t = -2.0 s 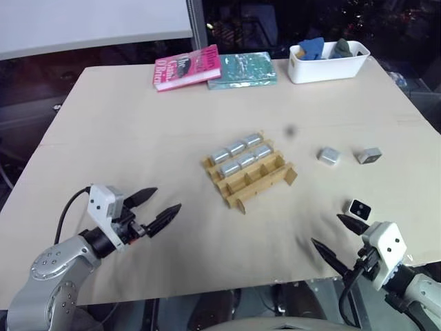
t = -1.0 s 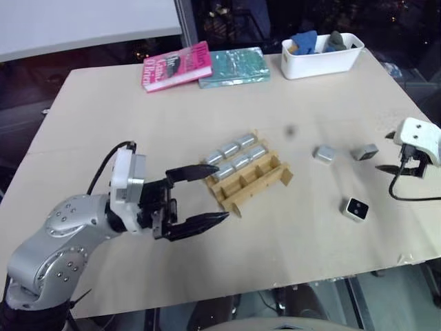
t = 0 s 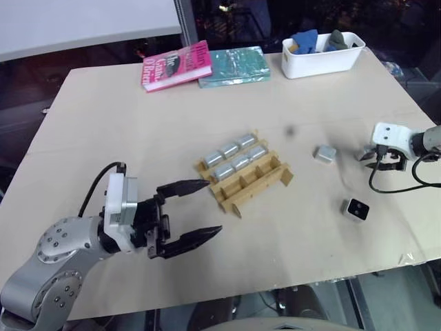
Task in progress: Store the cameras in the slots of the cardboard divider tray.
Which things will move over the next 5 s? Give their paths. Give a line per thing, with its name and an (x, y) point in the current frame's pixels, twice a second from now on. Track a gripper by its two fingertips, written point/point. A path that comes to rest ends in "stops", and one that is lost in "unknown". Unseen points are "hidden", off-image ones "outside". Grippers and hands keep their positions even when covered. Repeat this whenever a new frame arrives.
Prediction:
small silver camera: (365, 152) (347, 152) (357, 162) (358, 162) (358, 162) (358, 161) (331, 157) (285, 151) (272, 148) (246, 152) (241, 177)
left gripper: (210, 182)/(223, 227) (207, 182)/(220, 226) (202, 183)/(217, 223) (203, 183)/(219, 222) (206, 180)/(221, 220) (205, 181)/(221, 219) (225, 163)/(237, 187) (261, 147)/(266, 153) (269, 145)/(272, 148) (243, 150)/(246, 154) (238, 172)/(243, 179)
right gripper: (364, 150)/(365, 165) (365, 144)/(363, 153) (359, 140)/(353, 156) (361, 156)/(352, 164) (360, 157)/(348, 166) (360, 158)/(348, 166) (334, 151)/(322, 164) (289, 140)/(279, 163) (274, 134)/(263, 161) (307, 144)/(285, 177) (333, 175)/(311, 213)

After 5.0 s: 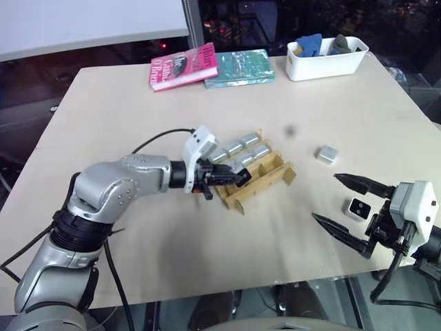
small silver camera: (358, 211) (358, 211) (358, 211) (358, 211) (358, 211) (358, 211) (358, 211) (358, 208) (296, 159) (273, 155) (267, 154)
left gripper: (238, 172)/(243, 179) (234, 174)/(240, 183) (229, 157)/(245, 181) (229, 159)/(246, 181) (231, 158)/(249, 181) (232, 168)/(238, 205) (229, 184)/(231, 230) (220, 188)/(225, 234) (240, 159)/(255, 177) (256, 155)/(264, 161) (258, 149)/(263, 152)
right gripper: (333, 175)/(311, 213) (340, 183)/(316, 219) (344, 186)/(319, 221) (344, 181)/(320, 217) (347, 185)/(322, 219) (369, 198)/(342, 219) (376, 196)/(353, 217) (363, 202)/(351, 216) (300, 147)/(289, 170) (276, 142)/(267, 167) (270, 141)/(261, 166)

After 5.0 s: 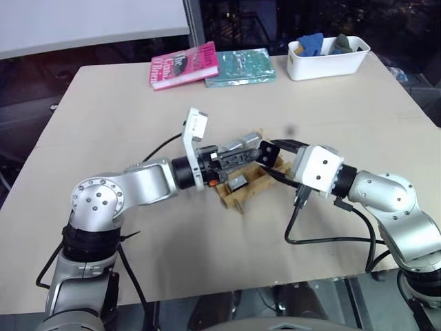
small silver camera: (267, 154) (270, 143) (264, 157) (254, 162) (256, 171) stops
small silver camera: (328, 155) hidden (328, 155) (328, 155) (328, 155) (328, 155) (328, 155) (327, 155) (325, 155) (325, 152) (282, 141)
left gripper: (258, 149)/(263, 152) (262, 140)/(265, 143) (258, 150)/(263, 156) (249, 155)/(253, 162) (249, 163)/(254, 170) (246, 155)/(257, 173) (249, 131)/(267, 157) (227, 158)/(242, 190) (222, 170)/(239, 203) (218, 173)/(234, 210) (249, 134)/(267, 143)
right gripper: (270, 141)/(261, 166) (287, 137)/(267, 175) (347, 167)/(318, 198) (351, 173)/(319, 203) (347, 174)/(316, 204) (345, 174)/(314, 205) (347, 162)/(320, 187) (345, 146)/(323, 164) (331, 148)/(318, 162) (333, 149)/(321, 161) (288, 132)/(278, 154)

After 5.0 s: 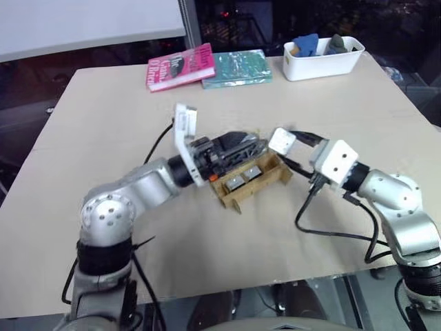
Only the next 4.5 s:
small silver camera: (282, 141) (271, 137) (269, 132) (274, 143) (272, 156) (274, 159) (274, 160) (274, 159) (273, 164) (274, 165)
left gripper: (249, 134)/(267, 143) (263, 134)/(272, 136) (269, 132)/(274, 134) (274, 143)/(278, 148) (270, 153)/(275, 161) (270, 156)/(276, 165) (271, 157)/(277, 165) (270, 155)/(276, 164) (270, 139)/(286, 156) (202, 116)/(226, 126)
right gripper: (288, 132)/(278, 154) (280, 129)/(264, 160) (281, 126)/(259, 166) (353, 161)/(322, 194) (362, 170)/(331, 200) (351, 163)/(325, 194) (355, 150)/(336, 181) (353, 153)/(336, 185) (352, 156)/(334, 188) (349, 155)/(328, 183)

